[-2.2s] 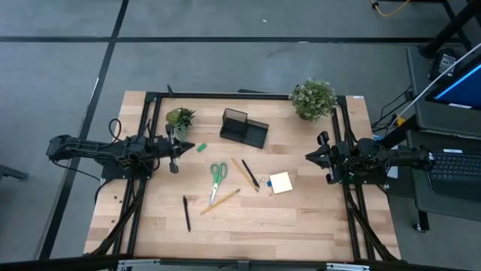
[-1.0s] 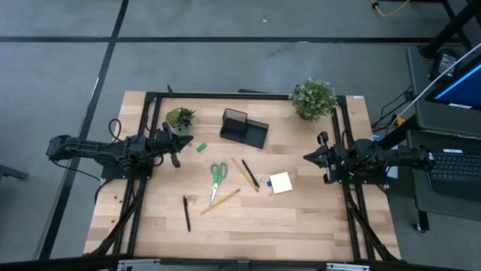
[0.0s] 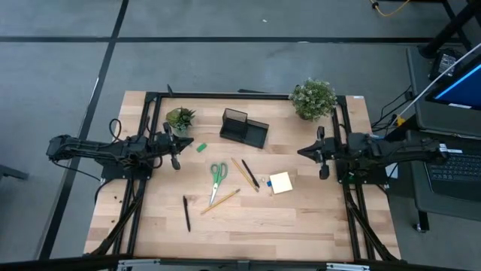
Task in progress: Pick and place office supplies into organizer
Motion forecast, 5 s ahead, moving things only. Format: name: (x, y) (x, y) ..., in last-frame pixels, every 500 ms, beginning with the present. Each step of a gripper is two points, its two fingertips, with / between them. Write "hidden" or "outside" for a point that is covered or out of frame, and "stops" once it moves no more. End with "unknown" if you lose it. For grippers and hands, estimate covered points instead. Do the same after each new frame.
robot's left gripper: (195, 141)/(195, 141) (199, 145)/(199, 145) (201, 145)/(201, 145) (201, 145)/(201, 145) (201, 145)/(201, 145) (201, 144)/(201, 145) (202, 149)/(202, 150) stops
robot's right gripper: (298, 153)/(297, 152) (293, 152)/(293, 151) (294, 158)/(294, 157) (290, 161)/(290, 161) (281, 169)/(281, 169) (280, 182)/(280, 181) (279, 178)/(279, 178) (277, 168)/(277, 168) (272, 165)/(272, 165) (263, 158)/(263, 157) (263, 167)/(264, 167)

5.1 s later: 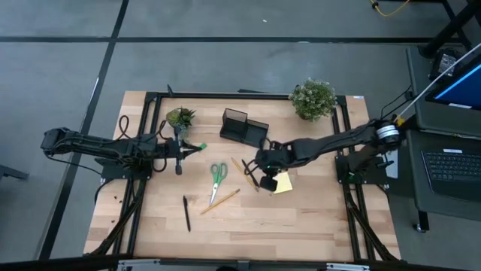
robot's right gripper: (262, 169)/(262, 169) (255, 172)/(257, 167) (251, 175)/(255, 169) (249, 178)/(252, 172) (252, 173)/(254, 167) (254, 163)/(254, 161) (253, 159)/(254, 158) (240, 145)/(240, 145) (251, 157)/(251, 157) (248, 158)/(249, 152) (248, 154)/(249, 148)

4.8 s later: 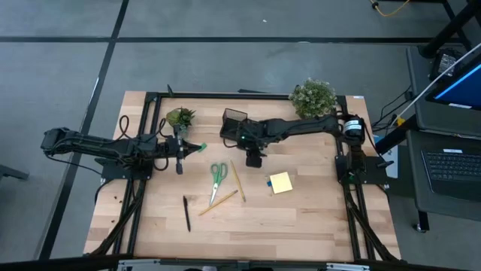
black pen: hidden hidden hidden hidden hidden (252, 157) (252, 157) (249, 153) (244, 141) (237, 123) (229, 108)
robot's right gripper: (248, 153)/(249, 146) (250, 157)/(251, 151) (253, 156)/(254, 150) (254, 162)/(254, 156) (255, 164)/(255, 157) (255, 160)/(255, 157) (255, 159)/(255, 157) (251, 155)/(251, 153) (244, 139)/(244, 138) (244, 116)/(244, 115) (230, 109)/(230, 108)

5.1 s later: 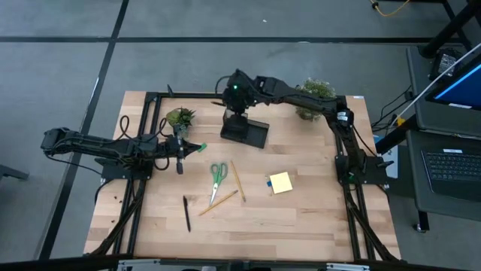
black pen: (227, 106) (223, 107) (222, 108) (224, 110) (226, 108) (227, 106) (230, 106) (238, 108) (237, 104) (237, 110) (232, 111)
robot's right gripper: (228, 108)/(228, 106) (222, 110)/(222, 108) (222, 109)/(222, 108) (226, 111)/(226, 109) (228, 107)/(228, 105) (228, 106)/(228, 105) (227, 104)/(228, 103) (236, 104)/(236, 103) (236, 105)/(237, 104) (239, 106)/(239, 105) (230, 110)/(231, 109)

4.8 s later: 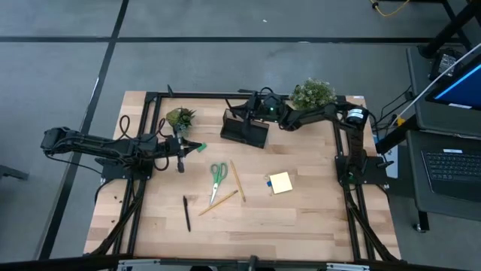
robot's right gripper: (231, 109)/(231, 108) (231, 114)/(232, 112) (231, 114)/(232, 111) (231, 108)/(232, 105) (225, 128)/(225, 128) (234, 158)/(234, 157) (244, 159)/(244, 158) (245, 158)/(245, 158) (245, 145)/(245, 145) (246, 140)/(246, 139) (246, 142)/(246, 141)

